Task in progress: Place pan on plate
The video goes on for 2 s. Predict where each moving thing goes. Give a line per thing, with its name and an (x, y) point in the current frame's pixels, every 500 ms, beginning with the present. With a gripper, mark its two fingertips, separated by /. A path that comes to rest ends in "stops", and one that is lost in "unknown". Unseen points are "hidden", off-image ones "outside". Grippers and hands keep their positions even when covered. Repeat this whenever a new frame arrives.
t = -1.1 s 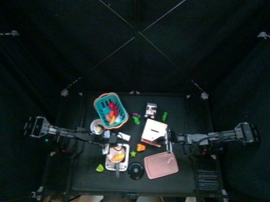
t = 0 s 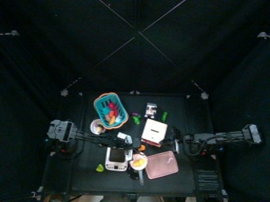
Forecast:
pink pan with gray handle: (139, 164) (148, 167) (154, 170) stops
yellow toy food: (138, 163) (148, 168) (154, 172) stops
left gripper: (140, 155)/(141, 153) (151, 158)/(151, 156) (157, 161)/(157, 159) stops
right gripper: (160, 143)/(159, 142) (165, 145)/(164, 144) stops

